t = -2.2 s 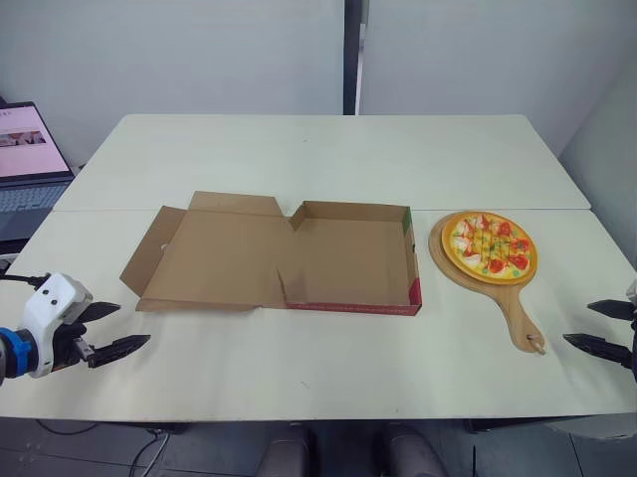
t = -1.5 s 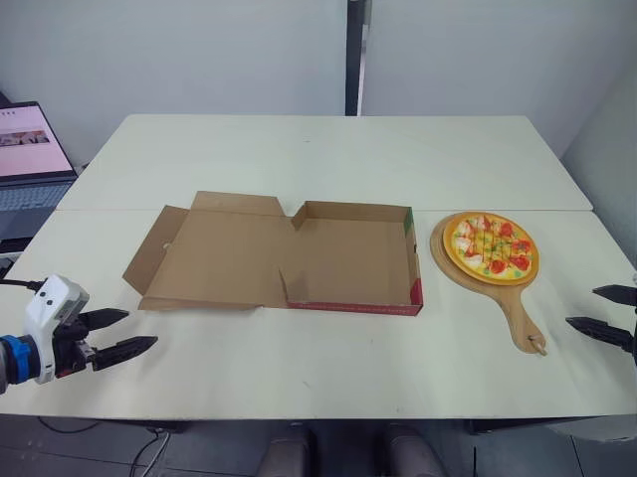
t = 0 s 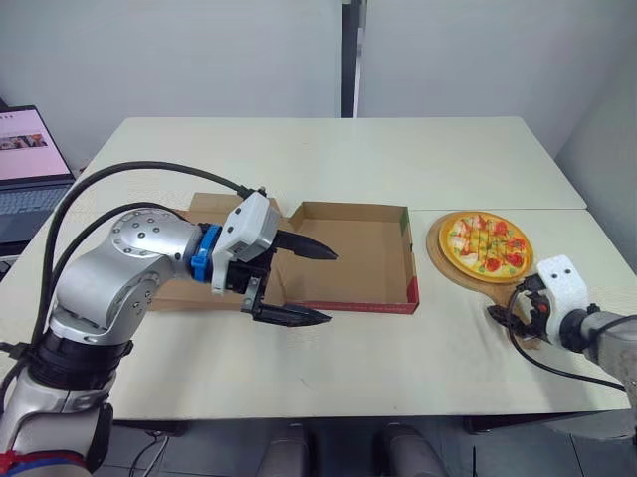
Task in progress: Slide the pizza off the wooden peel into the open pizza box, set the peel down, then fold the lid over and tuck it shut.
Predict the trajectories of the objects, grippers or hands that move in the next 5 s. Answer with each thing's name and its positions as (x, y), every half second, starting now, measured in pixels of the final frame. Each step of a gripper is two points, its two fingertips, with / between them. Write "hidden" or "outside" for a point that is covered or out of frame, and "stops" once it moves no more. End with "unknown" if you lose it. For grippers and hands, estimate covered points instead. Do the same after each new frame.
toy pizza: (487, 246) (479, 240) (486, 229) (491, 194) (404, 185) (378, 207) (365, 227) (349, 252) (352, 258) stops
wooden pizza peel: (483, 263) (477, 259) (484, 248) (488, 212) (407, 203) (387, 216) (393, 206) (409, 184) (461, 171) (505, 229) (514, 253)
left gripper: (338, 256)/(332, 318) (341, 258)/(335, 320) (328, 248)/(323, 308) (298, 228)/(299, 283) (254, 226)/(262, 275) (256, 233)/(264, 282) (258, 234)/(266, 283) (265, 236)/(272, 286) (273, 235)/(280, 284) (318, 219)/(325, 274) (334, 219)/(343, 274)
right gripper: (520, 292)/(488, 308) (505, 290)/(491, 296) (510, 280)/(498, 286) (523, 245)/(513, 254) (460, 223)/(448, 238) (443, 228)/(432, 244) (447, 219)/(439, 237) (459, 201)/(452, 218) (507, 200)/(497, 212) (536, 265)/(524, 274) (559, 287)/(532, 299)

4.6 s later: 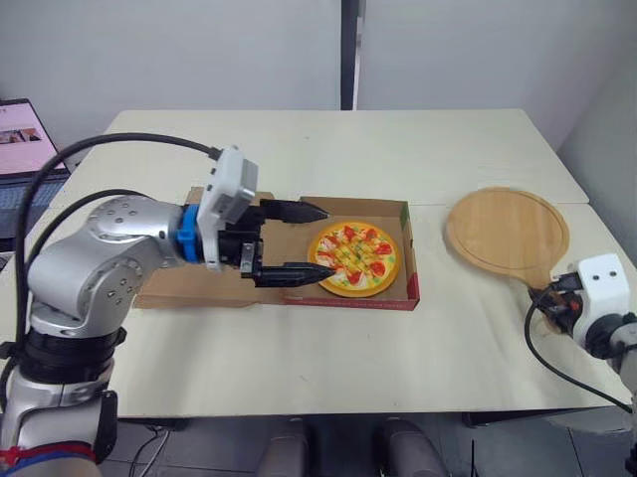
wooden pizza peel: (513, 243) (515, 256) (517, 265) stops
cardboard pizza box: (278, 254) (278, 254) (278, 254) (278, 254) (278, 254) (278, 254) (277, 253) (275, 248) (279, 233) (297, 210) (313, 219)
left gripper: (329, 215)/(336, 271) (335, 220)/(345, 275) (316, 226)/(332, 274) (200, 274)/(230, 289) (172, 306)/(188, 303) (178, 297)/(182, 287) (173, 287)/(175, 277) (171, 285)/(173, 282) (183, 260)/(185, 257) (222, 213)/(224, 209) (247, 229)/(248, 226)
right gripper: (540, 281)/(529, 289) (563, 289)/(532, 301) (555, 272)/(512, 295) (440, 214)/(417, 257) (387, 213)/(377, 262) (379, 218)/(373, 268) (378, 219)/(374, 270) (378, 222)/(374, 274) (380, 219)/(373, 269) (385, 210)/(373, 257) (394, 188)/(388, 205)

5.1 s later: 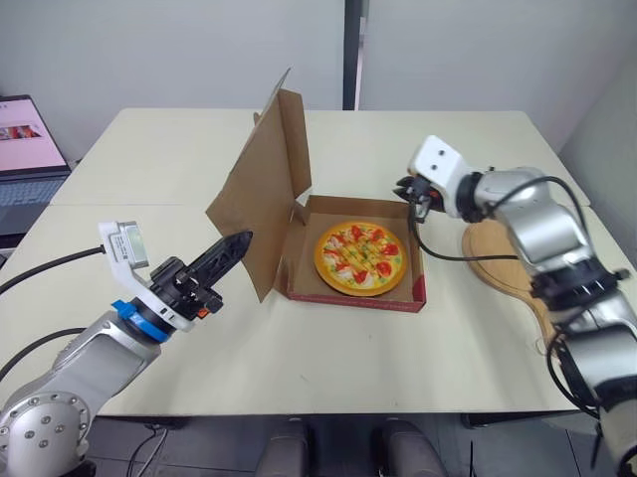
toy pizza: (360, 258) (360, 258) (358, 260) (359, 261) (360, 264) (361, 270) (355, 271) (353, 269) (352, 271) (342, 277) (331, 280)
cardboard pizza box: (316, 222) (317, 224) (316, 224) (315, 224) (318, 226) (321, 230) (320, 233) (319, 231) (323, 231) (330, 239) (329, 242)
left gripper: (251, 235)/(252, 232) (255, 241)/(256, 238) (253, 241)/(254, 238) (251, 242)/(252, 239) (251, 244)/(252, 241) (255, 244)/(256, 241) (256, 241)/(257, 238) (258, 237)/(259, 234) (259, 230)/(260, 227) (262, 216)/(263, 213) (259, 203)/(260, 200)
right gripper: (396, 183)/(392, 192) (396, 199)/(389, 207) (403, 208)/(396, 214) (409, 214)/(402, 218) (416, 218)/(410, 222) (427, 224)/(421, 227) (429, 229)/(423, 232) (424, 226)/(418, 230) (424, 229)/(418, 232) (424, 247)/(418, 251) (419, 246)/(413, 254)

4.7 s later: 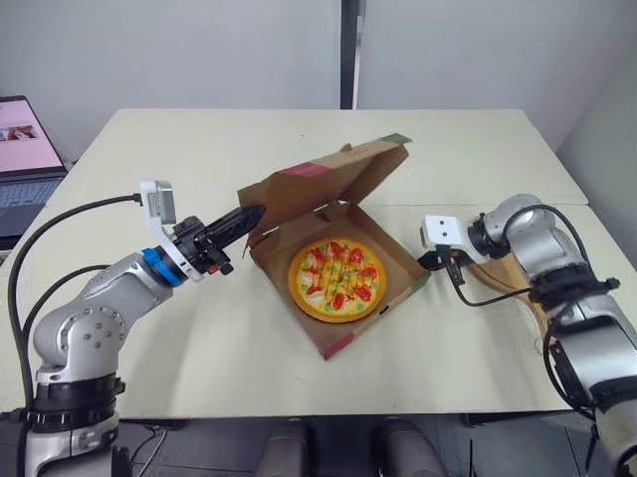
toy pizza: (336, 279) (327, 280) (321, 280) (323, 279) (334, 274) (358, 264) (363, 262) (361, 264) stops
cardboard pizza box: (333, 243) (327, 242) (322, 240) (323, 238) (338, 229) (368, 215) (375, 220) (373, 239) (368, 255) (367, 260) (367, 262)
left gripper: (265, 210)/(266, 207) (255, 199)/(256, 196) (249, 192)/(250, 189) (252, 189)/(253, 186) (272, 178)/(273, 175) (305, 162)/(306, 159) (314, 169)/(315, 166) (310, 191)/(311, 188) (303, 215)/(304, 212) (301, 229)/(301, 227) (301, 236)/(302, 237)
right gripper: (423, 256)/(417, 261) (416, 238)/(410, 248) (411, 198)/(396, 213) (407, 155)/(390, 167) (418, 154)/(414, 157) (450, 149)/(446, 152) (458, 161)/(454, 164) (454, 197)/(450, 200) (447, 232)/(443, 235) (455, 235)/(446, 243) (475, 222)/(456, 237)

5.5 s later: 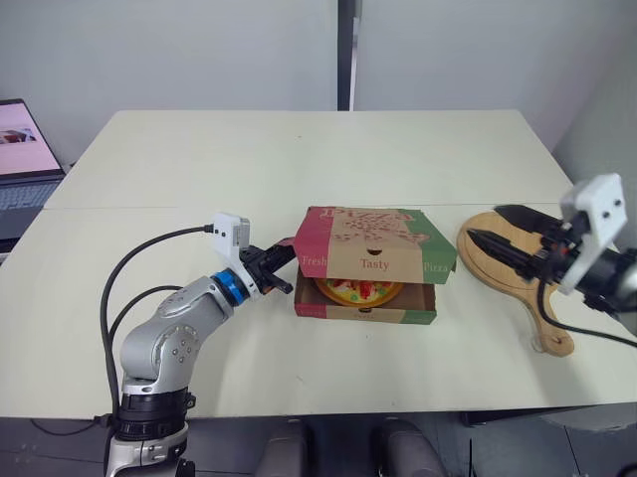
cardboard pizza box: (368, 263) (369, 264) (369, 265) (367, 265) (365, 265) (359, 267) stops
left gripper: (301, 243)/(303, 247) (292, 224)/(300, 238) (284, 205)/(297, 228) (320, 224)/(327, 238) (351, 244)/(352, 248) (358, 247)/(358, 251) (360, 249)/(360, 253) (359, 255)/(359, 259) (358, 264)/(358, 268) stops
right gripper: (494, 209)/(466, 231) (458, 221)/(441, 235) (423, 233)/(417, 240) (407, 237)/(405, 241) (429, 249)/(428, 252) (434, 269)/(433, 273) (425, 279)/(424, 284) (435, 284)/(433, 290) (454, 287)/(449, 296) (426, 269)/(412, 303) (414, 260)/(398, 298)

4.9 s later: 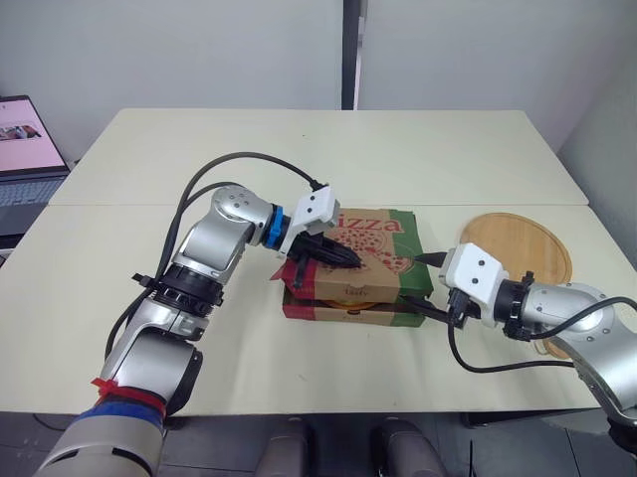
cardboard pizza box: (354, 267) (354, 267) (354, 267) (354, 267) (349, 266) (348, 267) (349, 267) (350, 266) (352, 265) (362, 264) (367, 266)
left gripper: (361, 261)/(361, 265) (358, 270)/(358, 274) (355, 272)/(355, 276) (355, 271)/(355, 275) (352, 270)/(352, 274) (351, 272)/(351, 276) (293, 260)/(293, 263) (269, 258)/(269, 261) (292, 269)/(292, 272) (300, 271)/(300, 274) (300, 280)/(300, 283)
right gripper: (414, 258)/(399, 297) (413, 265)/(395, 303) (411, 264)/(394, 302) (437, 282)/(430, 295) (421, 283)/(420, 286) (439, 275)/(438, 278) (377, 272)/(376, 275) (337, 272)/(336, 275) (332, 275)/(331, 278) stops

